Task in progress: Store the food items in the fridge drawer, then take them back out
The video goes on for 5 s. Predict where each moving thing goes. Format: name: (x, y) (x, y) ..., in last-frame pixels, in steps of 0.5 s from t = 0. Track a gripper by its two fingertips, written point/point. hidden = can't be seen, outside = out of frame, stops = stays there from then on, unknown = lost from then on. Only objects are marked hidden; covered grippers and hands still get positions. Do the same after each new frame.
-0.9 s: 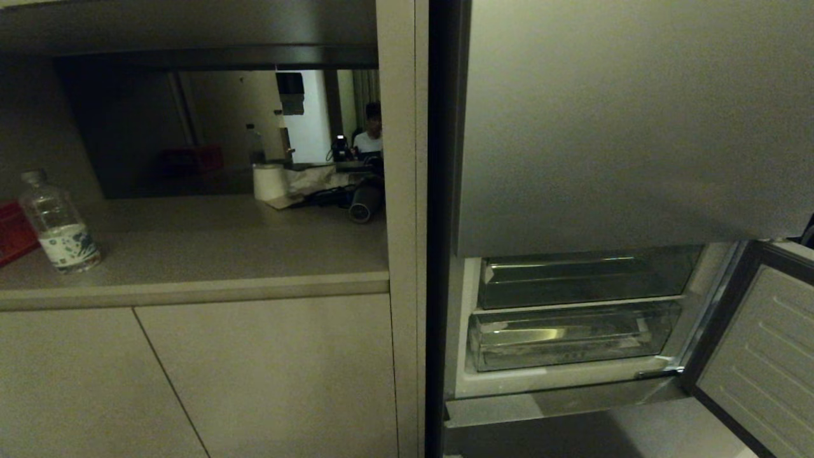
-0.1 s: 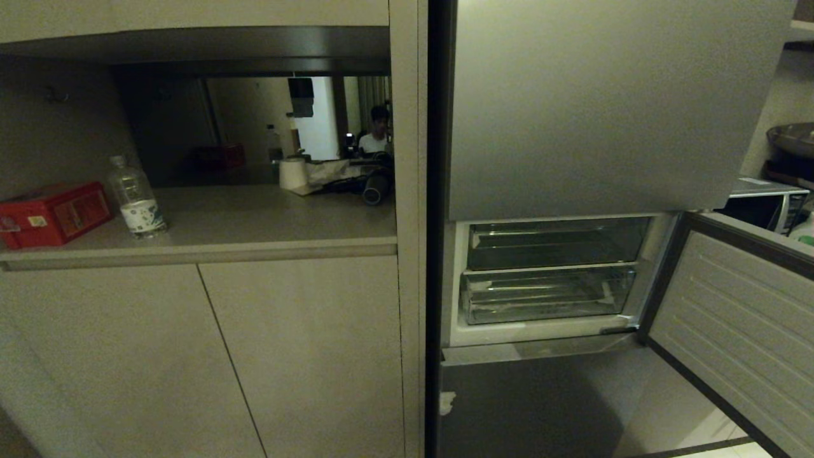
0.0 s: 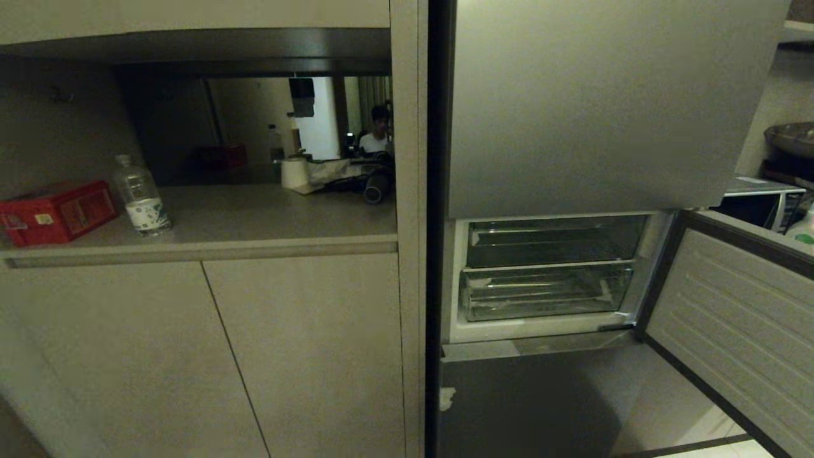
silver fridge door with tape: (758, 323) (744, 314) (743, 313) (743, 313) (743, 313) (743, 313) (743, 313) (743, 313) (743, 314) (741, 319) (740, 324)

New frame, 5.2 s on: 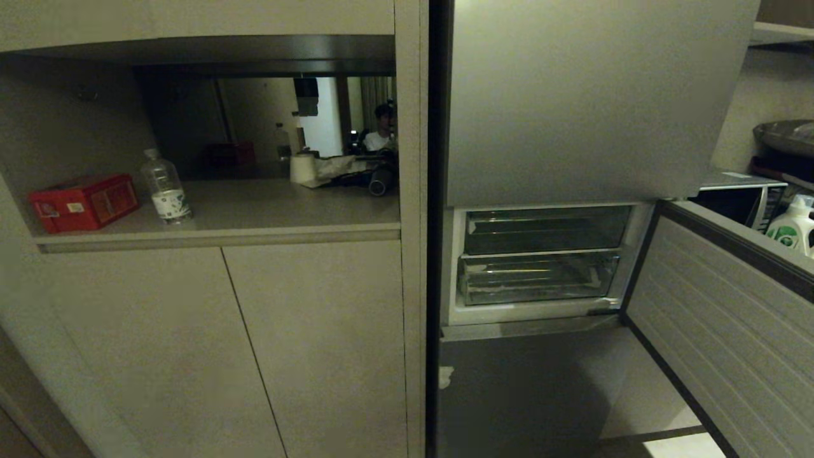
silver fridge door with tape: (738, 328) (735, 332) (733, 335) (710, 336) (612, 314) (575, 284) (564, 270) stops
robot's right gripper: outside outside outside (783, 357)/(784, 358) (625, 310)/(626, 310) (495, 245)/(496, 245) (472, 228)/(473, 228) (481, 233)/(482, 233) (565, 197)/(566, 197) (806, 381)/(808, 381) outside

